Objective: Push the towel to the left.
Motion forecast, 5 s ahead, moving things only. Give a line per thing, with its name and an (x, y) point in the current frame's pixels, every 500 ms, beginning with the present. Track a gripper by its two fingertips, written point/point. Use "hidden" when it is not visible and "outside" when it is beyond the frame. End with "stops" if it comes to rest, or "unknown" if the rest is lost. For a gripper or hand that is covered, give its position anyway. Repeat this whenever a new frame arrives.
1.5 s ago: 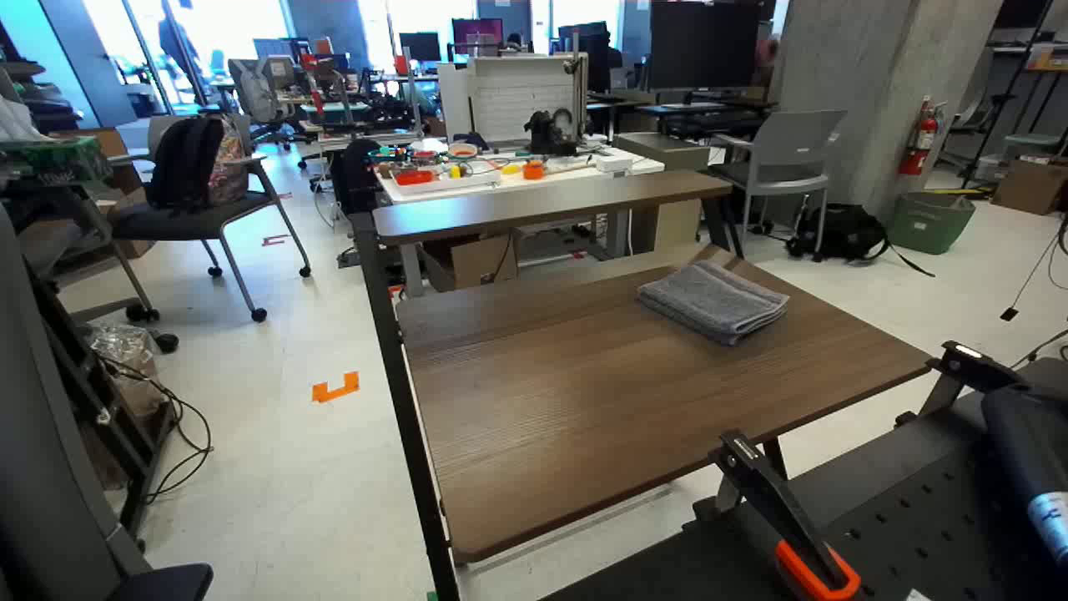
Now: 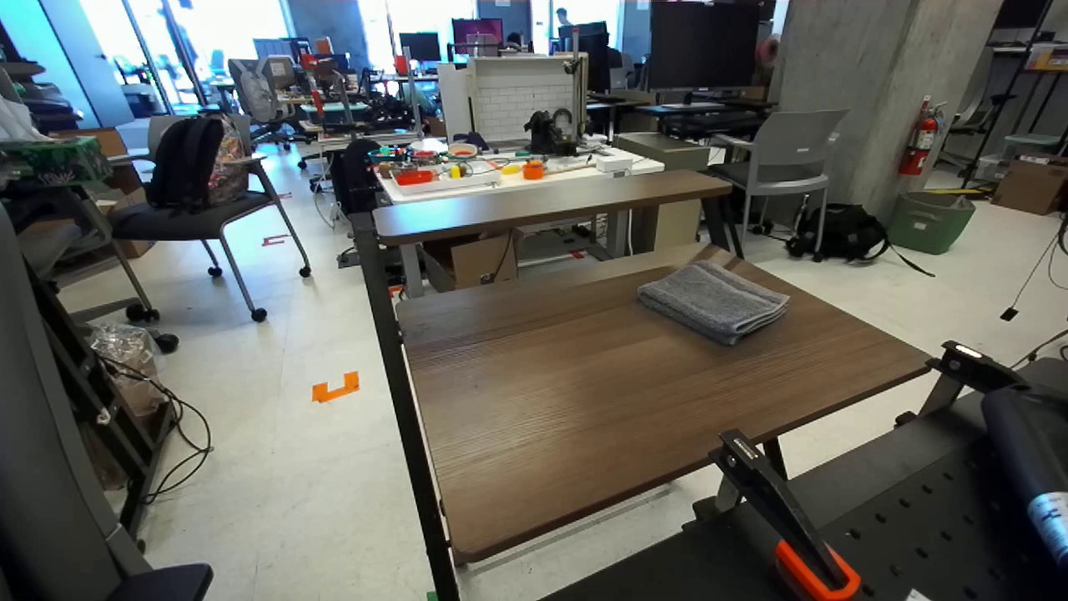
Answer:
folded gray towel: (713, 300) (713, 300) (713, 300) (713, 300) (713, 300) (713, 300) (713, 300) (711, 301) (684, 311) (642, 324) (600, 337)
robot gripper: outside outside outside (682, 82)/(778, 85) (686, 147)/(770, 149) (690, 213)/(761, 213) (692, 269)/(754, 267) (682, 301)/(742, 296) (656, 309)/(711, 300) (614, 323)/(671, 308) (572, 338)/(631, 316)

